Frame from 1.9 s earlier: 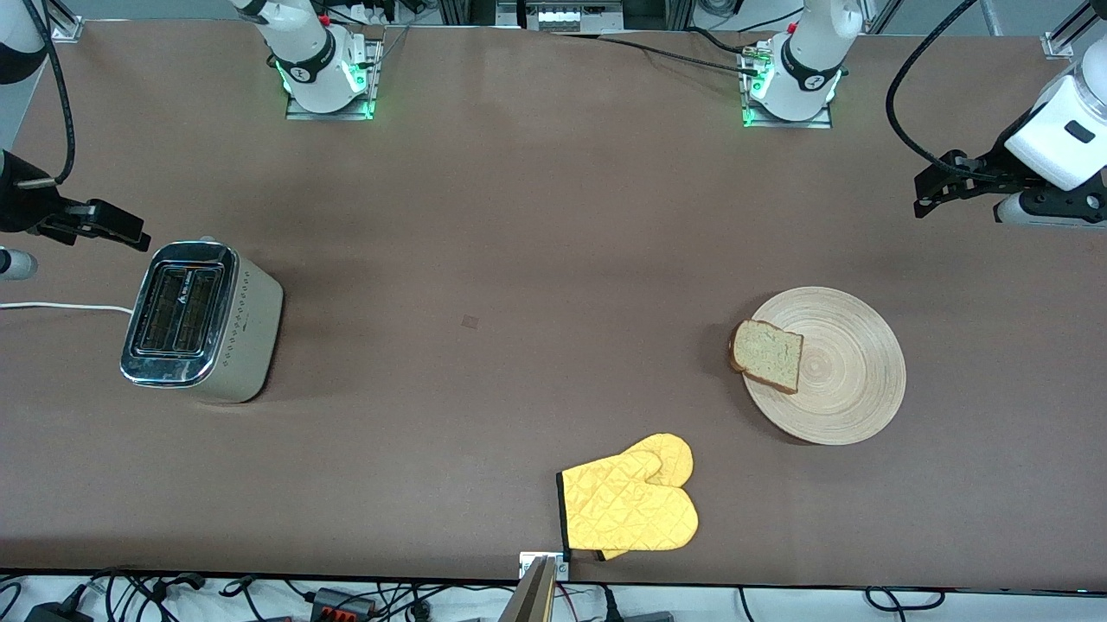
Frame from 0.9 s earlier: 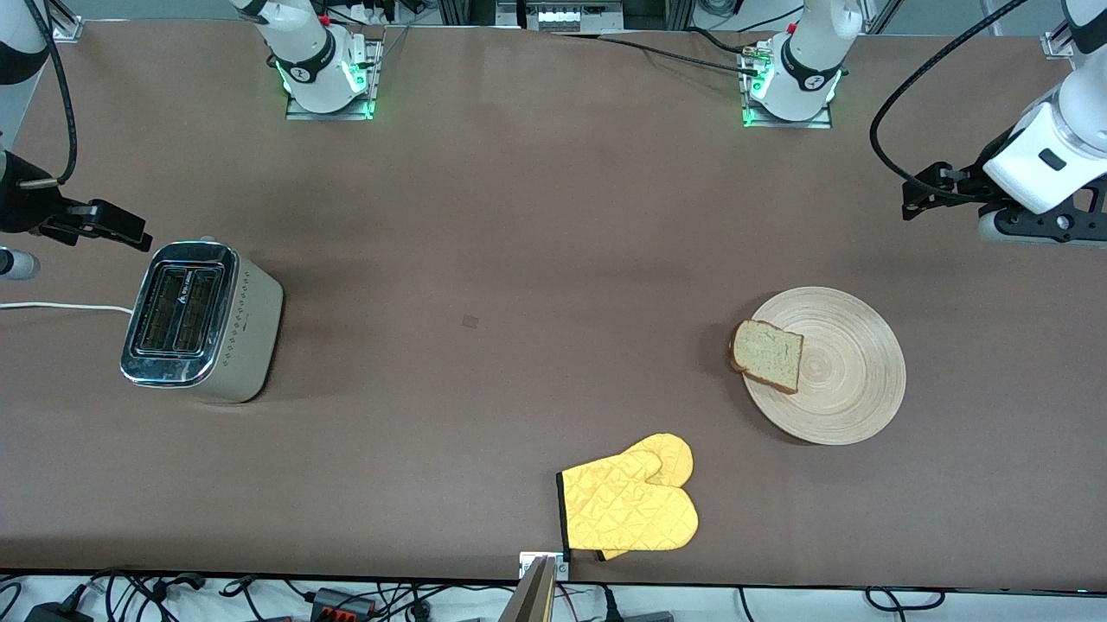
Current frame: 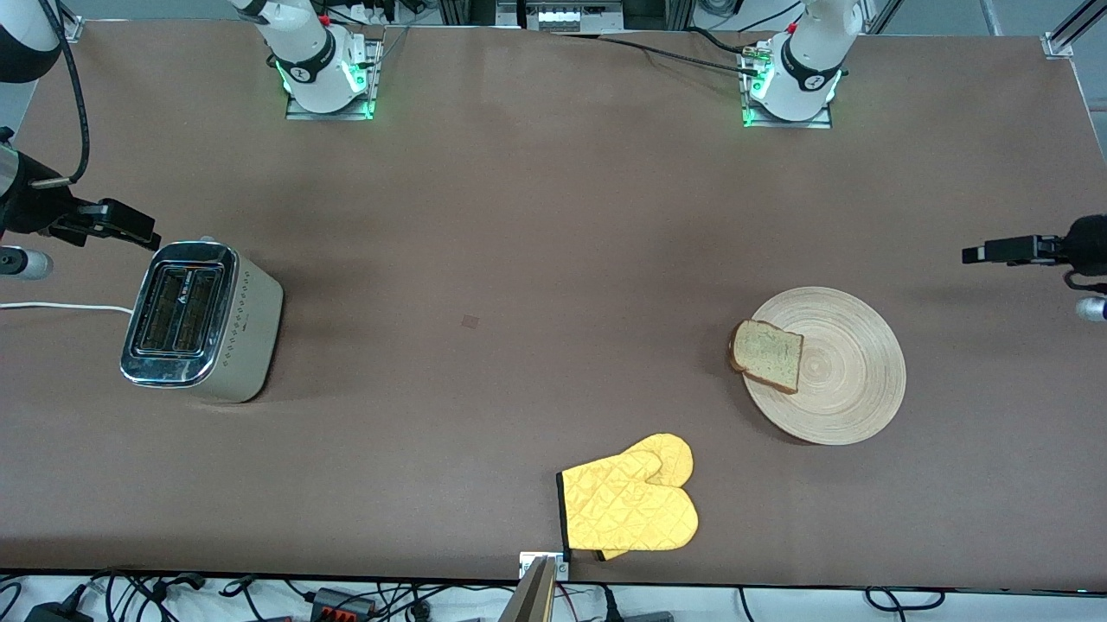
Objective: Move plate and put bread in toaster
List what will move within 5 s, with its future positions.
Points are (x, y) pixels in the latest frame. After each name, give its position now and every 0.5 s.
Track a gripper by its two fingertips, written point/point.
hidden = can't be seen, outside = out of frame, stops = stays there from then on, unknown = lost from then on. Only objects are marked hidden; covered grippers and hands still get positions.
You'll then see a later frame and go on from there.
round wooden plate: (825, 365) (825, 365) (825, 365) (825, 365) (809, 367) (757, 372) (671, 362) (567, 332) (522, 315) (512, 310) (512, 311)
slice of bread: (766, 356) (766, 356) (766, 356) (766, 355) (752, 354) (701, 359) (615, 351) (514, 326) (471, 310) (463, 302) (464, 301)
robot's left gripper: (967, 258)/(1007, 260) (937, 317)/(951, 326) (890, 342)/(895, 355) (875, 357)/(875, 359) (876, 359)/(876, 360) (823, 360)/(823, 361) (731, 353)/(732, 353) (619, 324)/(621, 324) (565, 299)/(568, 300) (574, 311)/(590, 318) (647, 331)/(664, 356)
robot's right gripper: (89, 238)/(155, 244) (91, 237)/(157, 242) (91, 236)/(157, 242) (88, 236)/(154, 242) (86, 236)/(152, 242) (84, 236)/(150, 242) (84, 236)/(150, 242) (84, 236)/(150, 242) (87, 235)/(153, 241) (108, 235)/(171, 240) (148, 245)/(206, 248)

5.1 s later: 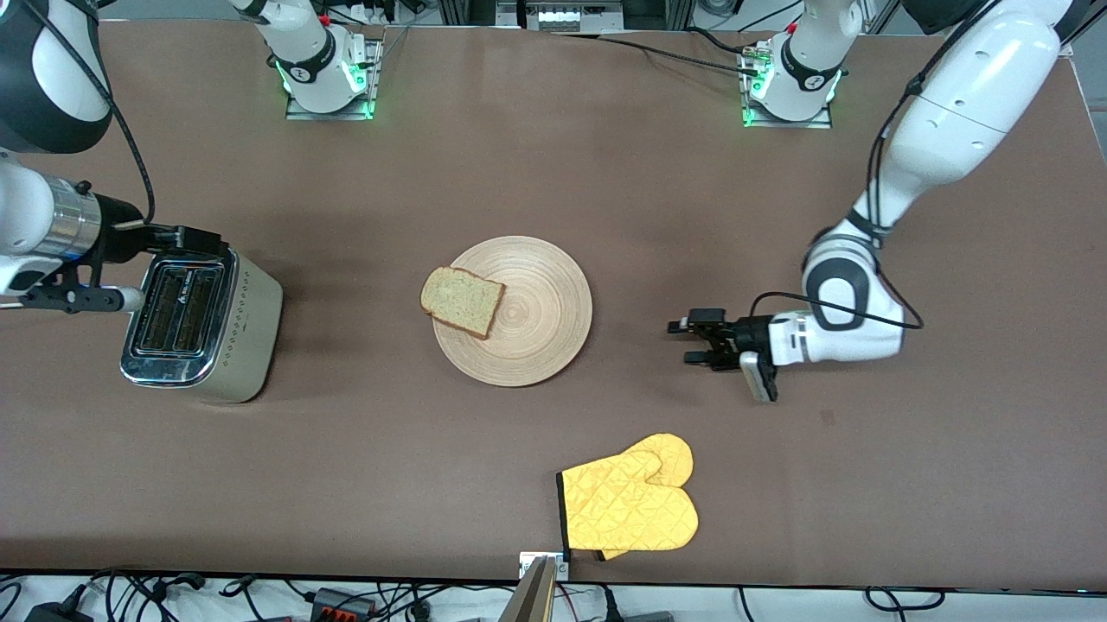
robot's left gripper: (668, 329)/(684, 357) (741, 316)/(754, 353) (808, 306)/(835, 342) (837, 293)/(891, 307) (883, 257)/(950, 255) (927, 207)/(1001, 202) (916, 208)/(990, 210) stops
robot's right gripper: (169, 246)/(224, 250) (280, 261)/(328, 275) (332, 280)/(366, 302) (377, 277)/(407, 299) (391, 275)/(422, 295) (404, 275)/(435, 289) (412, 282)/(440, 291) (415, 284)/(441, 294) (421, 285)/(446, 295) (430, 290)/(443, 295) (435, 294)/(440, 296)

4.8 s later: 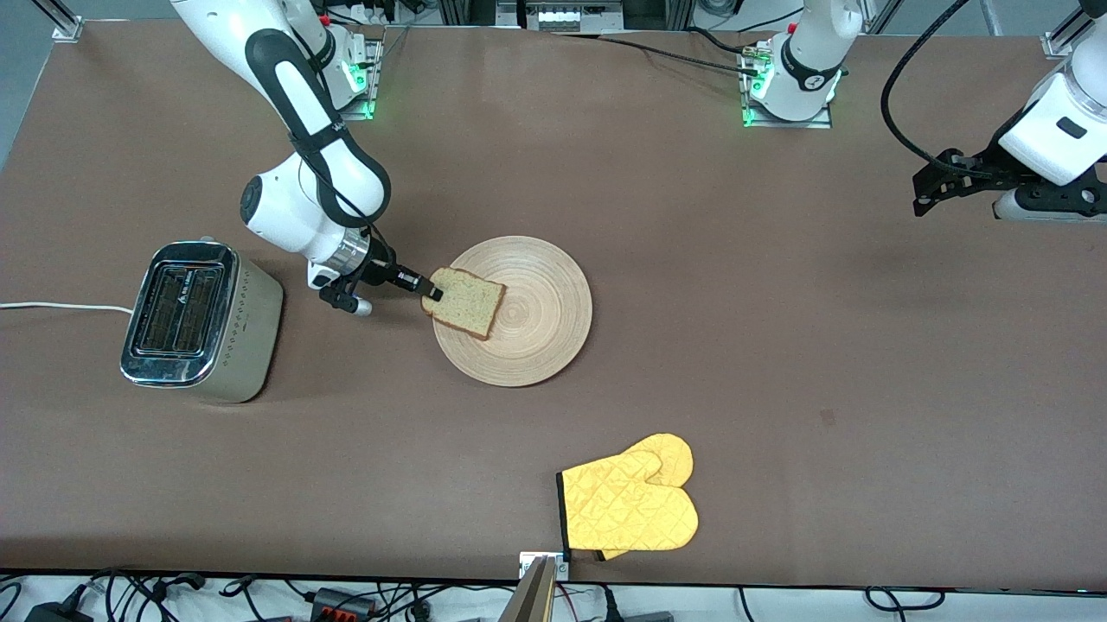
slice of bread: (464, 302) (463, 308) (453, 328) (390, 326) (290, 287) (193, 286) (125, 287) (156, 292) (164, 299) (175, 312) (178, 314)
robot's right gripper: (433, 292)/(442, 296) (437, 300)/(440, 301) (428, 320)/(430, 321) (364, 323)/(368, 324) (251, 281)/(256, 281) (129, 273)/(136, 273) (99, 287)/(106, 287) (126, 291)/(133, 291) (134, 297)/(141, 297) (152, 314)/(158, 314) (159, 321)/(171, 320)

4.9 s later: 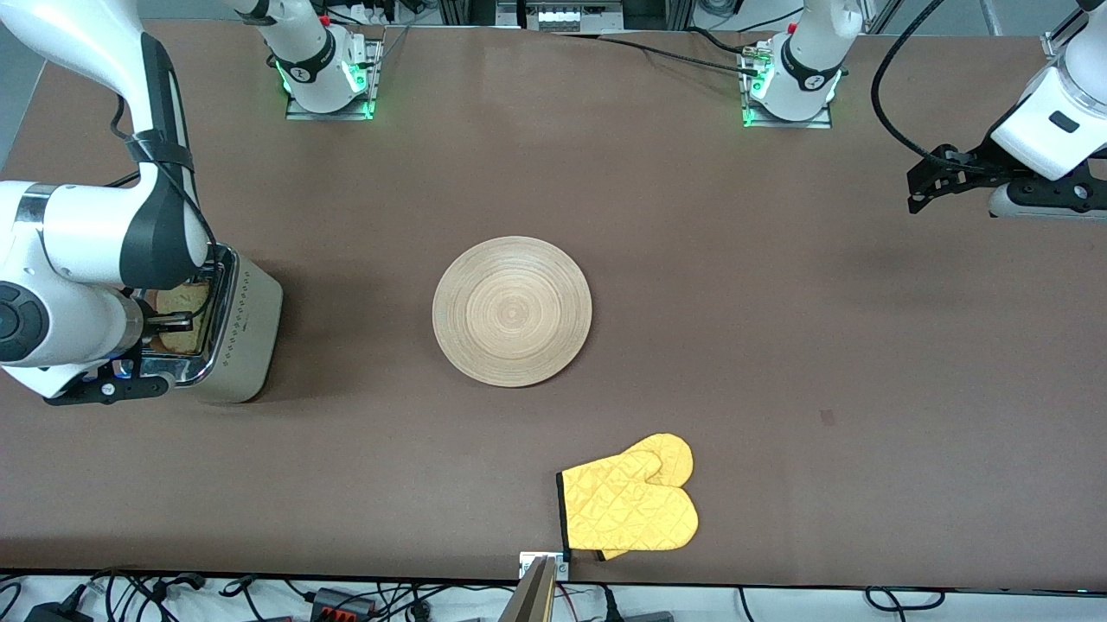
robot's left gripper: (913, 207)/(987, 211) (899, 197)/(973, 202) (943, 205)/(1015, 203) (989, 189)/(1060, 181) (936, 211)/(1004, 209) (899, 229)/(962, 230) (891, 243)/(953, 245) (908, 247)/(971, 247) (924, 246)/(987, 244) stops
robot's right gripper: (159, 321)/(167, 320) (148, 326)/(195, 326) (120, 324)/(186, 322) (114, 319)/(182, 316) (101, 310)/(166, 310) (84, 305)/(152, 305) (87, 306)/(155, 305) (72, 304)/(143, 303) (79, 247)/(147, 247) (70, 247)/(138, 247) (67, 221)/(135, 222)

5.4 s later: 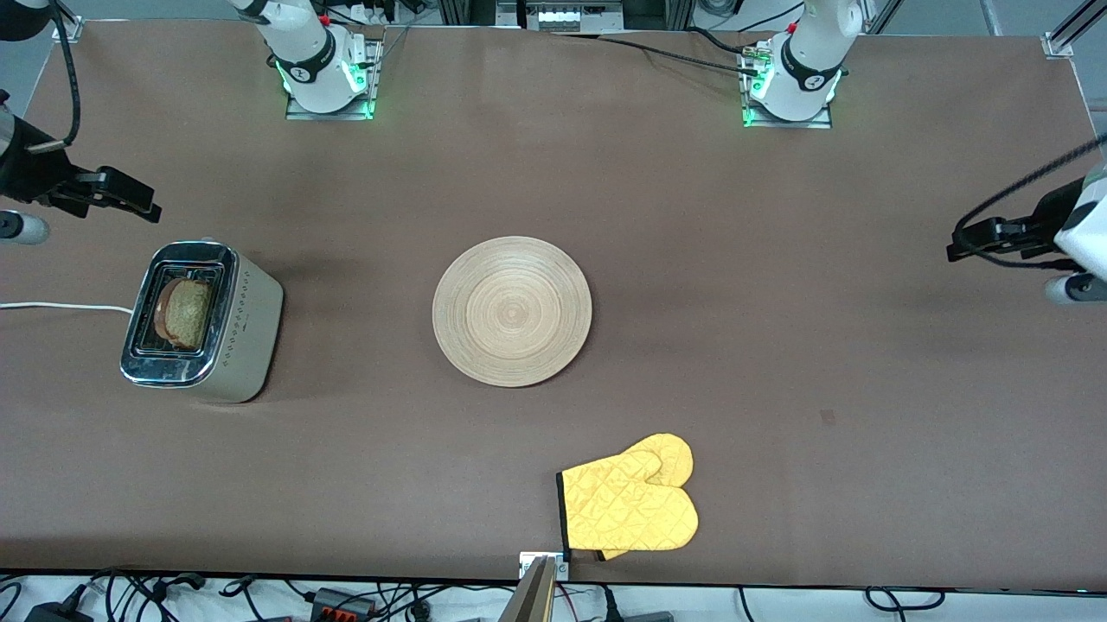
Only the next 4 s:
robot's left gripper: (953, 254)/(1022, 252) (986, 248)/(1064, 247) (977, 247)/(1054, 245) (970, 224)/(1047, 223) (961, 214)/(1037, 214) stops

